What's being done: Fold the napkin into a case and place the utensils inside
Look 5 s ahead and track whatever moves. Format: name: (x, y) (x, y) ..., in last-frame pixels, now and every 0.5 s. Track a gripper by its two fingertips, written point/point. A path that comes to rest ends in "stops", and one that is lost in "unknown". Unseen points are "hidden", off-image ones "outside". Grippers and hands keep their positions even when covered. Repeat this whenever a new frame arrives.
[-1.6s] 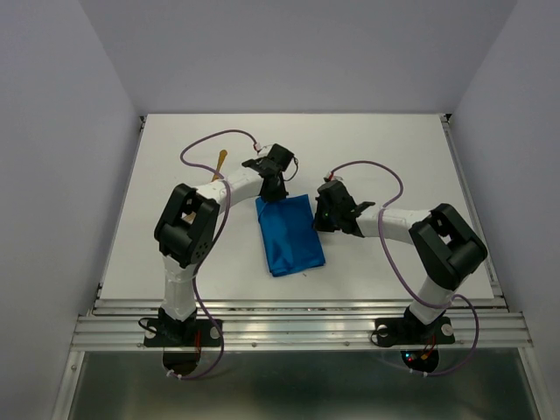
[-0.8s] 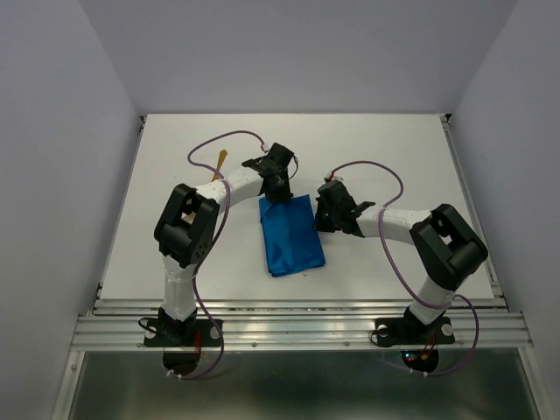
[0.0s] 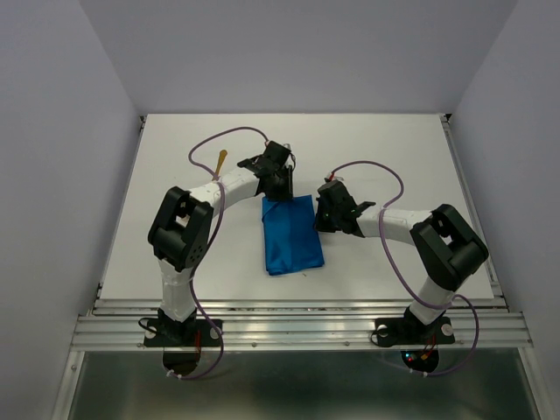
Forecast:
robot's left gripper: (285, 200)/(292, 200) (288, 197)/(288, 197) (273, 197)/(273, 197) (274, 203)/(274, 203) (274, 203)/(274, 203) (274, 203)/(274, 203) (274, 203)/(274, 203) (274, 203)/(274, 203) (267, 210)/(267, 210) stops
robot's right gripper: (315, 225)/(315, 225) (315, 225)/(315, 225) (314, 223)/(321, 224) (292, 226)/(292, 226) (266, 267)/(266, 267) (276, 265)/(276, 265) (278, 260)/(278, 260) (279, 264)/(279, 264) (309, 208)/(312, 208) (299, 204)/(313, 203) (293, 206)/(305, 204)

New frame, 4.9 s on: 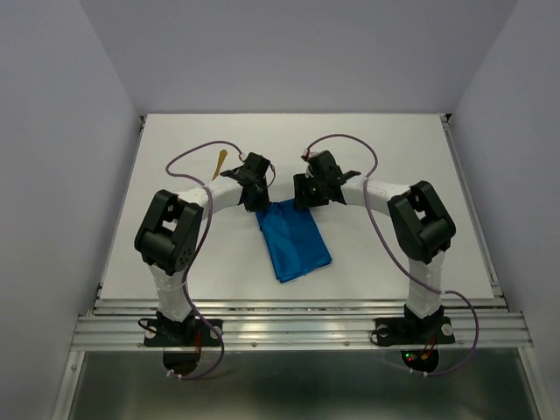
blue cloth napkin: (293, 239) (293, 239) (292, 239) (292, 239) (291, 240) (289, 241) (285, 241) (280, 240) (281, 239) (282, 237) (284, 235)
robot's left gripper: (266, 210)/(266, 210) (265, 209)/(265, 209) (265, 211)/(265, 211) (266, 211)/(266, 211) (267, 210)/(267, 210) (268, 209)/(268, 209) (267, 209)/(267, 209) (259, 208)/(259, 208) (259, 219)/(259, 219) (262, 215)/(262, 215) (264, 214)/(264, 214)
robot's right gripper: (293, 207)/(306, 205) (297, 204)/(298, 204) (296, 202)/(296, 202) (285, 203)/(285, 203) (277, 209)/(277, 209) (274, 213)/(274, 213) (275, 210)/(275, 210) (271, 209)/(271, 209) (274, 207)/(274, 207) (281, 207)/(281, 207) (279, 203)/(279, 203)

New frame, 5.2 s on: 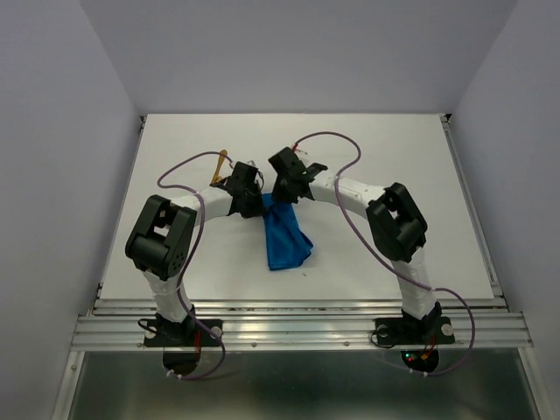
blue cloth napkin: (284, 234) (286, 231) (286, 230) (285, 228) stops
robot's left gripper: (264, 214)/(264, 214) (266, 213)/(266, 213) (266, 213)/(266, 213) (261, 212)/(264, 210) (251, 223)/(270, 215) (257, 224)/(277, 215) (269, 226)/(290, 217) (271, 231)/(292, 223) (265, 233)/(284, 228) (274, 232)/(276, 232) (277, 233)/(277, 233)
robot's right gripper: (276, 199)/(276, 199) (274, 202)/(274, 202) (274, 201)/(274, 201) (274, 197)/(274, 197) (274, 194)/(274, 194) (278, 194)/(278, 194) (280, 194)/(280, 194) (284, 194)/(284, 194) (287, 194)/(287, 194) (287, 194)/(287, 194) (283, 190)/(303, 198)

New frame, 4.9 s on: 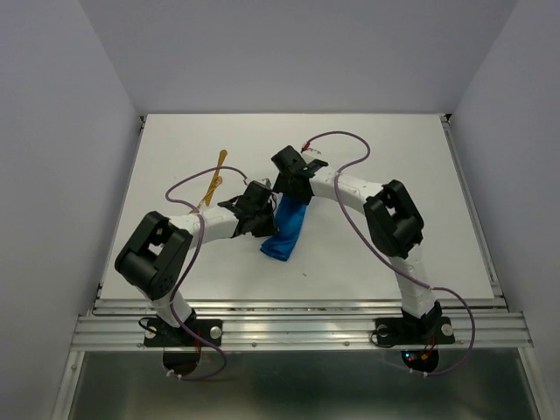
blue cloth napkin: (287, 224) (286, 224) (284, 226) (282, 227) (282, 228) (284, 230) (286, 230) (289, 233) (292, 238) (297, 239) (297, 239)
robot's left gripper: (277, 232)/(277, 232) (278, 234)/(278, 234) (275, 238)/(275, 238) (275, 240)/(275, 240) (266, 239)/(275, 234) (262, 237)/(263, 237) (267, 242)/(267, 242) (271, 241)/(271, 241) (276, 241)/(276, 241) (281, 249)/(281, 249) (262, 229)/(262, 229)
robot's right gripper: (281, 191)/(300, 198) (302, 203)/(304, 203) (297, 230)/(297, 230) (278, 250)/(278, 250) (277, 253)/(277, 253) (283, 257)/(283, 257) (289, 244)/(289, 244) (286, 248)/(286, 248) (288, 261)/(288, 261) (296, 250)/(296, 250) (307, 229)/(307, 229)

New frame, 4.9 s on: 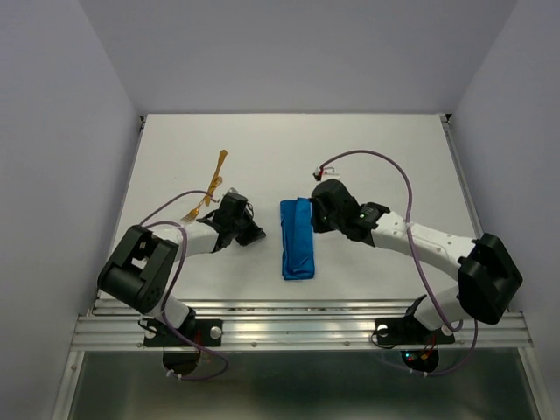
robot's left gripper: (264, 234)/(264, 234) (266, 221)/(266, 221) (266, 221)/(266, 221) (267, 222)/(267, 222) (268, 216)/(269, 216) (266, 207)/(270, 205) (271, 201)/(272, 201) (276, 208)/(276, 208) stops
robot's right gripper: (309, 223)/(310, 223) (290, 276)/(290, 276) (314, 275)/(314, 275) (324, 233)/(328, 232) (290, 195)/(305, 194) (289, 194)/(298, 194) (293, 194)/(296, 194) (294, 194)/(294, 194) (290, 195)/(290, 195) (286, 197)/(286, 197) (282, 200)/(282, 200)

